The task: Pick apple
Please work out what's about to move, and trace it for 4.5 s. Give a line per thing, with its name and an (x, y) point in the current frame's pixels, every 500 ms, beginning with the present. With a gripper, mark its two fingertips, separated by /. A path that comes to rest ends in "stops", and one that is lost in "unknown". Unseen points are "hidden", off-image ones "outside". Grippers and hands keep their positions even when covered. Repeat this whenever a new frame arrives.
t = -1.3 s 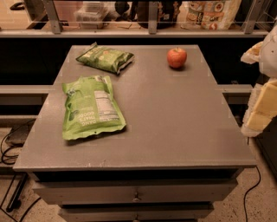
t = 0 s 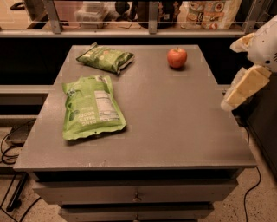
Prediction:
red apple: (177, 58) (177, 58) (177, 58) (177, 58) (177, 58) (177, 58) (177, 58) (176, 59) (174, 53) (174, 35)
robot gripper: (225, 107)/(232, 48) (216, 93)/(226, 40) (202, 85)/(216, 37) (185, 79)/(203, 35) (174, 70)/(197, 33) (171, 70)/(196, 36) (166, 69)/(189, 42) (162, 66)/(176, 50) (163, 55)/(168, 48) (162, 39)/(168, 30)

